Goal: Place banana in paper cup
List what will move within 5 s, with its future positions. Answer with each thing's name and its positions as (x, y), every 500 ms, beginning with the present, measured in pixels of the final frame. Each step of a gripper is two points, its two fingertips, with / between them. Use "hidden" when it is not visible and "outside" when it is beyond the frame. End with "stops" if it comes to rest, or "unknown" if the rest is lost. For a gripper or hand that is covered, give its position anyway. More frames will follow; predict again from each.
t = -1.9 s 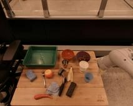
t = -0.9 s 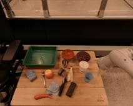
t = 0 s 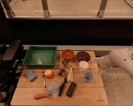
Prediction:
robot's right gripper: (99, 74)/(92, 60) (92, 70)/(81, 59) (85, 70)/(73, 61) (84, 71)/(72, 62) (81, 71)/(70, 63) (81, 71)/(69, 63) (80, 69)/(67, 62) (77, 67)/(64, 62) (75, 66)/(61, 63) (74, 67)/(61, 65) (75, 69)/(63, 65)

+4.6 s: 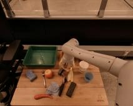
peeled banana: (70, 75) (70, 75) (70, 75) (71, 74) (71, 74) (70, 73) (70, 73) (69, 72) (69, 66) (72, 61) (77, 55)
small metal can: (65, 63) (65, 63) (66, 63) (76, 65) (78, 65) stops
robot's right gripper: (74, 67)/(61, 65) (75, 70)/(63, 65) (76, 71)/(64, 66) (76, 72)/(65, 67) (77, 71)/(66, 66) (76, 73)/(65, 67) (73, 72)/(67, 70) (70, 71)/(70, 70) (70, 64)/(69, 64) (70, 57)/(70, 56) (79, 53)/(78, 52)

